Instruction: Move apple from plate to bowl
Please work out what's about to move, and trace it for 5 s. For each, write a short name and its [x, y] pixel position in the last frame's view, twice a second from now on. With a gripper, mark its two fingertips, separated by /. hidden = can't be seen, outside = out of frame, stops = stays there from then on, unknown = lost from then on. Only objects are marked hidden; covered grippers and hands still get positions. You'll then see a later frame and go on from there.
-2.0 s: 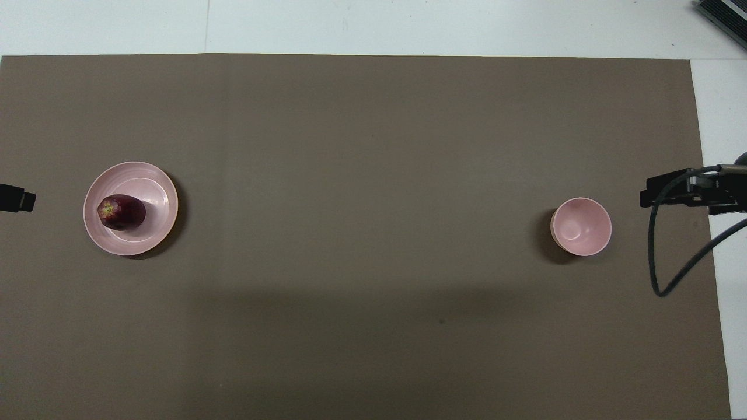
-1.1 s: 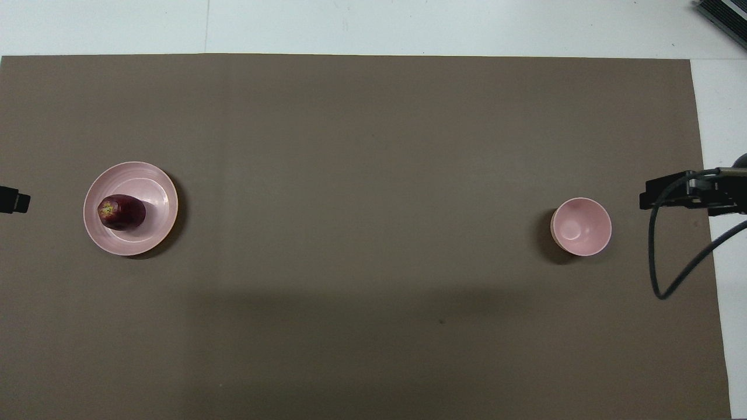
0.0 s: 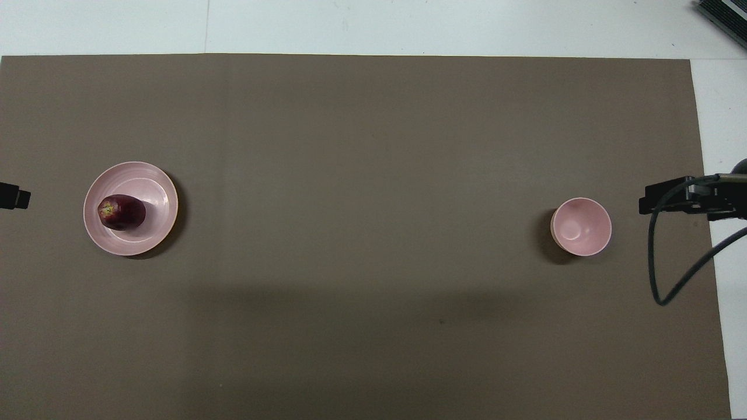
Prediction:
dark red apple: [121, 212] [121, 212] [121, 212] [120, 211] [118, 208] [119, 204] [149, 174] [237, 169] [304, 174] [344, 183] [355, 188]
robot's left gripper: [19, 199]/outside [79, 195]/[21, 186] [111, 198]/[62, 190] [127, 206]/[83, 195] [126, 210]/[94, 201] [128, 204]/[99, 196] [155, 172]/[126, 166] [243, 165]/[219, 164] [315, 163]/[292, 166] [354, 179]/[328, 181] [364, 180]/[338, 184]
robot's right gripper: [709, 213]/[645, 206] [694, 219]/[632, 213] [556, 210]/[506, 200] [469, 211]/[428, 192] [452, 225]/[414, 204] [447, 230]/[410, 207] [413, 222]/[391, 181] [377, 206]/[377, 154] [346, 212]/[349, 161] [344, 212]/[348, 161] [344, 208]/[345, 167]

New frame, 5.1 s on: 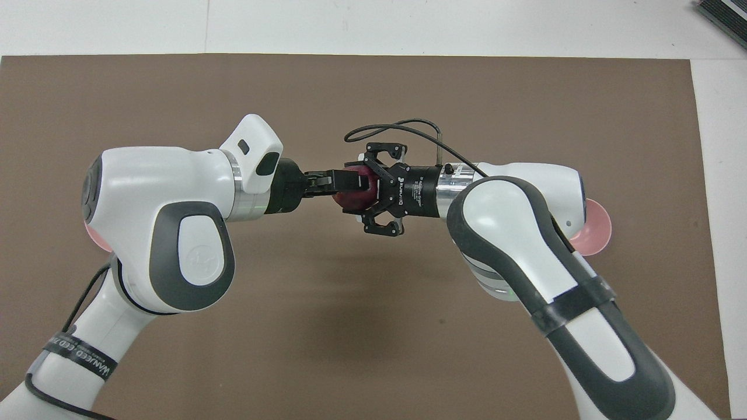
dark red apple: [356, 188] [376, 186] [434, 193] [531, 211] [591, 221] [590, 219] [582, 222] [575, 226] stops
robot's left gripper: [364, 179]/[338, 183] [364, 170]/[327, 178] [329, 171]/[286, 168] [256, 174]/[210, 164] [179, 154]/[120, 142] [113, 170]/[44, 160] [97, 177]/[22, 166] [94, 177]/[20, 166] [73, 174]/outside [64, 173]/outside [65, 174]/outside
robot's right gripper: [345, 208]/[346, 167] [368, 203]/[364, 166] [437, 203]/[419, 175] [546, 217]/[512, 203] [609, 220]/[576, 211] [601, 218]/[570, 209] [591, 221]/[561, 211] [596, 219]/[556, 205] [628, 209]/[580, 196] [719, 200]/[652, 192] outside/[688, 209]

